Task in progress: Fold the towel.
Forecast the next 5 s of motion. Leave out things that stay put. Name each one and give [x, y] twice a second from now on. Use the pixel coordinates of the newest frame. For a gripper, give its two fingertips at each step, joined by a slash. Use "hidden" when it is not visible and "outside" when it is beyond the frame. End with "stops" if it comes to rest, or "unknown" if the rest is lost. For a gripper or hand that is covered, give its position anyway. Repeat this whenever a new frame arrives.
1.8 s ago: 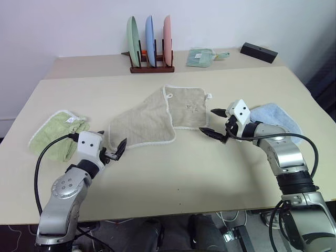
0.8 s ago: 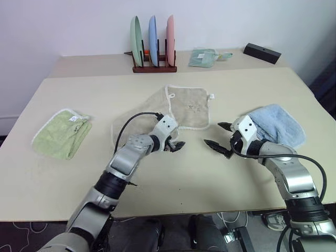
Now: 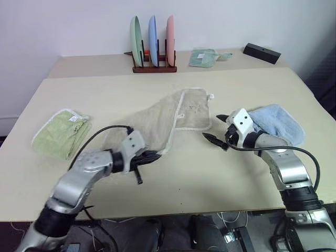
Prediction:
beige towel: [159, 121] [150, 135] [147, 133] [145, 134] [145, 135] [146, 134] [148, 133] [153, 67] [159, 105] [161, 140] [157, 143]
left gripper: [159, 152]/[162, 155] [114, 165]/[116, 167] [107, 159]/[110, 161] [111, 163]/[113, 166] [114, 165]/[117, 167] [112, 154]/[114, 156] [105, 137]/[107, 139] [82, 37]/[84, 38] [90, 106]/[93, 107] [95, 159]/[98, 161] [93, 155]/[96, 157]
right gripper: [216, 116]/[202, 133] [213, 99]/[201, 118] [206, 95]/[203, 115] [199, 102]/[201, 112] [195, 101]/[197, 112] [199, 97]/[202, 109] [207, 97]/[210, 103] [233, 32]/[234, 37] [230, 95]/[231, 99] [234, 139]/[236, 142] [221, 127]/[223, 130]

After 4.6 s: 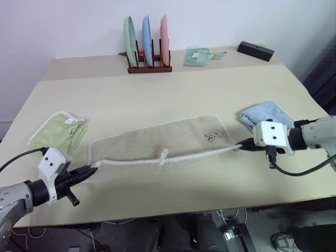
beige towel: [162, 144] [156, 142] [154, 141] [155, 141] [163, 139] [175, 136] [187, 133] [176, 137] [167, 141] stops
left gripper: [96, 166]/[98, 169] [93, 152]/[95, 154] [91, 142]/[96, 145] [97, 127]/[113, 135] [109, 124]/[128, 136] [125, 129]/[141, 143] [140, 134]/[155, 151] [142, 133]/[157, 150] [139, 135]/[154, 150] [131, 145]/[147, 157] [126, 156]/[144, 165]
right gripper: [236, 144]/[237, 148] [218, 123]/[219, 126] [210, 111]/[210, 115] [228, 119]/[219, 131] [237, 120]/[227, 133] [241, 116]/[236, 124] [245, 113]/[245, 116] [205, 124]/[206, 127] [185, 135]/[184, 147] [195, 124]/[189, 144] [191, 113]/[183, 135]

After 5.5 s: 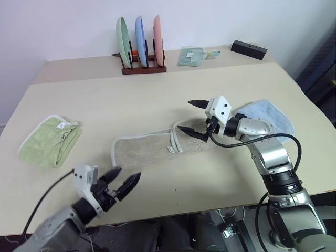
beige towel: [167, 142] [167, 142] [161, 140] [154, 137] [154, 136] [157, 139] [158, 139] [157, 140] [157, 141] [157, 141] [160, 138]
left gripper: [121, 167]/[141, 173] [124, 160]/[133, 157] [112, 147]/[114, 145] [126, 136]/[128, 136] [160, 134]/[162, 136] [175, 142]/[182, 147] [164, 132]/[169, 136] [148, 131]/[150, 133] [137, 136]/[139, 137] [128, 138]/[130, 139] [125, 143]/[128, 144]
right gripper: [188, 102]/[177, 127] [183, 105]/[175, 130] [185, 111]/[177, 135] [191, 113]/[182, 136] [198, 111]/[187, 132] [200, 110]/[188, 130] [204, 111]/[197, 124] [188, 124]/[186, 129] [175, 132]/[172, 138] [184, 129]/[174, 138] [183, 135]/[173, 136]

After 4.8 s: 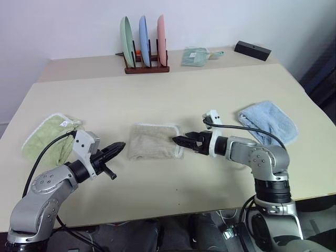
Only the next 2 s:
beige towel: [157, 141] [169, 127] [184, 108] [244, 95] [262, 109]
left gripper: [124, 142]/[125, 144] [129, 143]/[131, 145] [134, 145]/[136, 146] [138, 144]/[141, 146] [143, 143]/[145, 145]
right gripper: [185, 134]/[172, 139] [190, 124]/[183, 124] [202, 107]/[200, 105] [270, 87]/[267, 79] [302, 87]/[298, 75]

